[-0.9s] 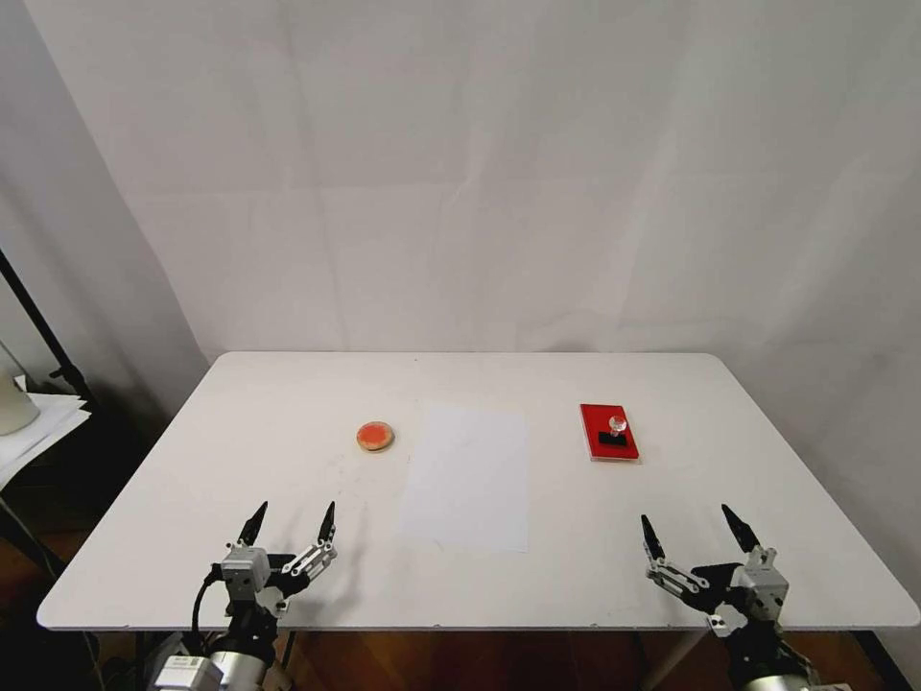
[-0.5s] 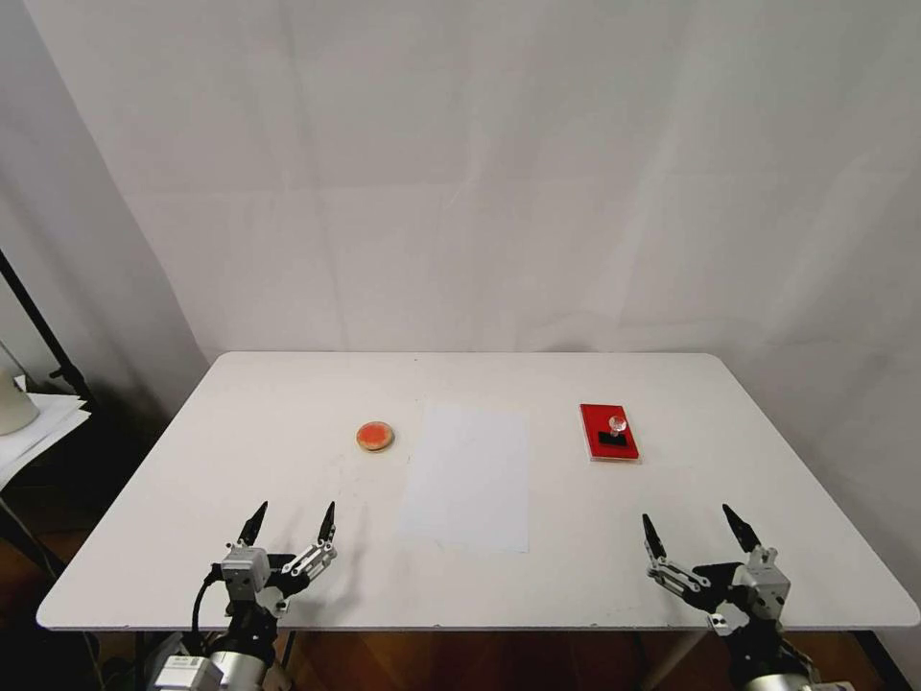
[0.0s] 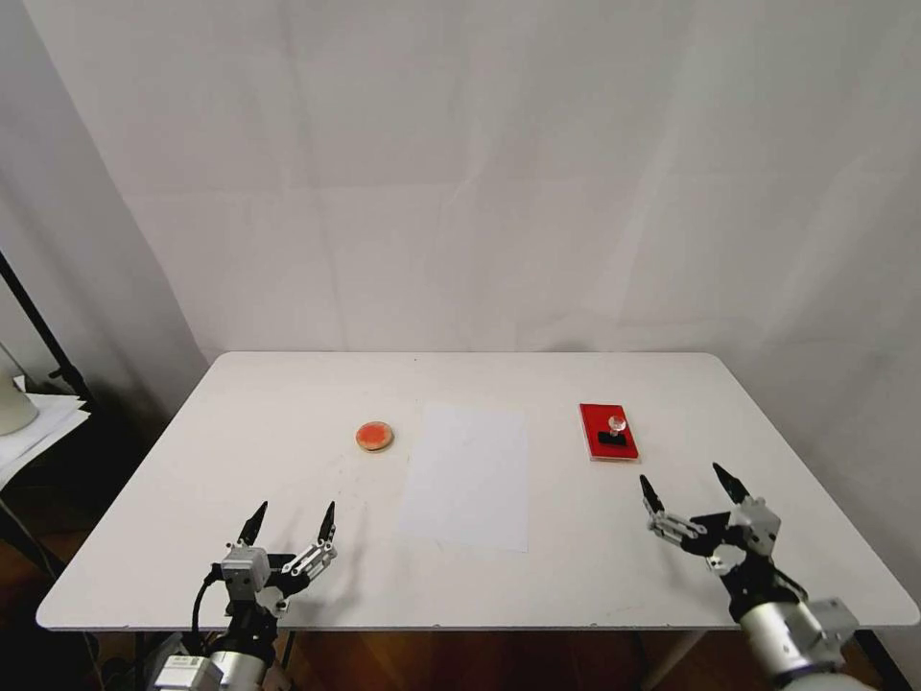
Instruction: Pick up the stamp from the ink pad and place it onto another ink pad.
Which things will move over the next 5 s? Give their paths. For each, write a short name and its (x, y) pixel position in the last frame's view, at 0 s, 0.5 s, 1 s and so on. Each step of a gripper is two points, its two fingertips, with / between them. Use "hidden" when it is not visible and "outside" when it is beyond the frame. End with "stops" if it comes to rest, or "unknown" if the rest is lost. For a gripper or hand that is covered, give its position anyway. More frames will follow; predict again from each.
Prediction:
black stamp with clear knob: (614, 432) (614, 432) (614, 432) (615, 429) (616, 423) (564, 424) (499, 427) (463, 415) (405, 411) (365, 418) (370, 424)
robot's right gripper: (718, 461)/(648, 471) (654, 420)/(601, 428) (644, 421)/(598, 424) (629, 422)/(609, 423) (619, 422)/(614, 422) (504, 391)/(500, 393) (472, 415)/(468, 417) (471, 422)/(467, 424) (398, 390)/(393, 394) (359, 407)/(355, 410) (366, 411)/(362, 414)

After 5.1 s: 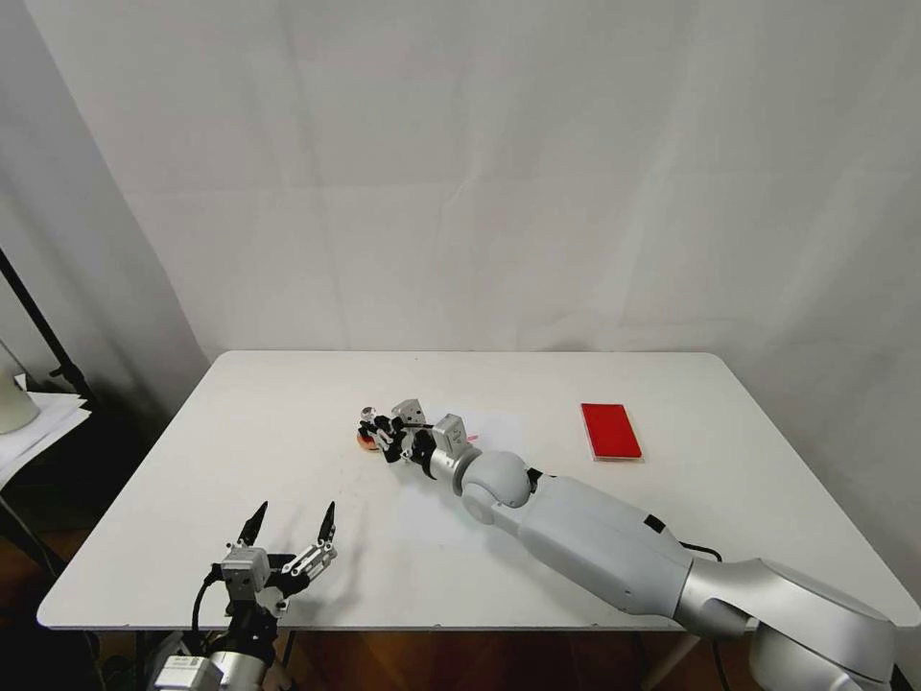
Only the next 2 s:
robot's right gripper: (367, 414)/(363, 417) (372, 413)/(359, 423) (388, 404)/(351, 434) (456, 393)/(419, 445) (649, 392)/(584, 420)

